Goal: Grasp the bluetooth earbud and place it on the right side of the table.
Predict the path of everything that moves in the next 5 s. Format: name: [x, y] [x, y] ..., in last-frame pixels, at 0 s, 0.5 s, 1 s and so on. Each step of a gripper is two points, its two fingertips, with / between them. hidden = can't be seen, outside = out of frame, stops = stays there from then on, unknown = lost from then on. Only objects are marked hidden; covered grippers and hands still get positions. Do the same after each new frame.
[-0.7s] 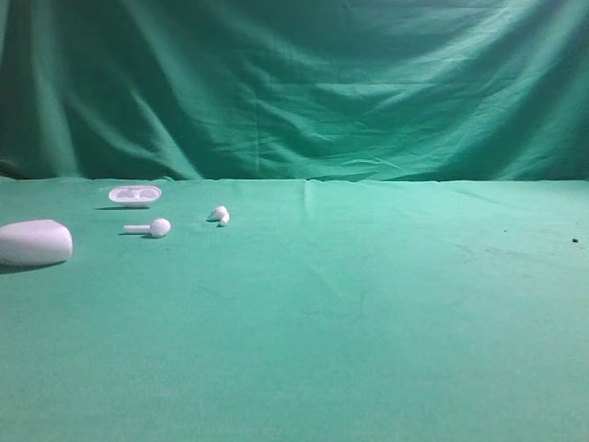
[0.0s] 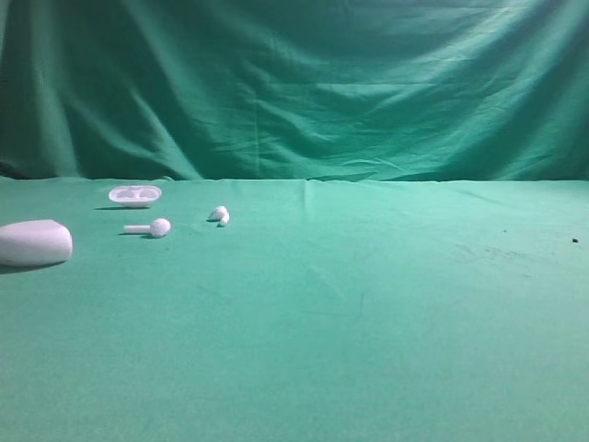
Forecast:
white bluetooth earbud: [220, 215] [220, 215] [220, 215] [220, 215] [220, 215] [220, 215] [220, 215] [220, 215] [220, 215] [221, 216] [230, 177]
black robot gripper: outside outside outside outside outside [353, 68]/[374, 72] [214, 150]/[253, 149] [184, 199]/[252, 195] [185, 222]/[254, 216] [202, 221]/[246, 218] [221, 181]/[240, 180]

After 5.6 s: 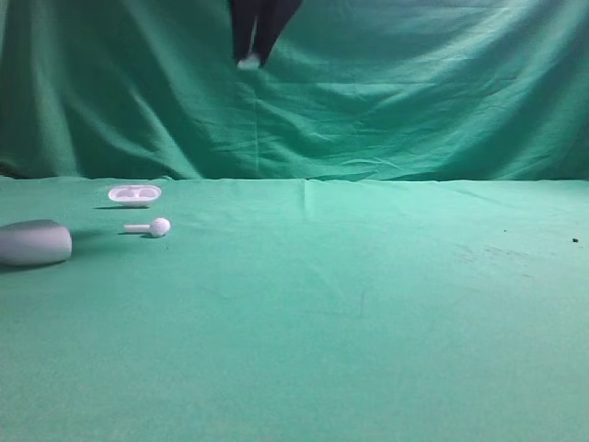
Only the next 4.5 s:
white bluetooth earbud: [248, 61] hidden hidden [580, 240] [572, 240] stops
black robot gripper: [239, 63]/[260, 64] [422, 84]/[436, 85] [582, 153]/[587, 153] [561, 229]/[587, 228] [540, 166]/[587, 165] outside outside outside outside outside

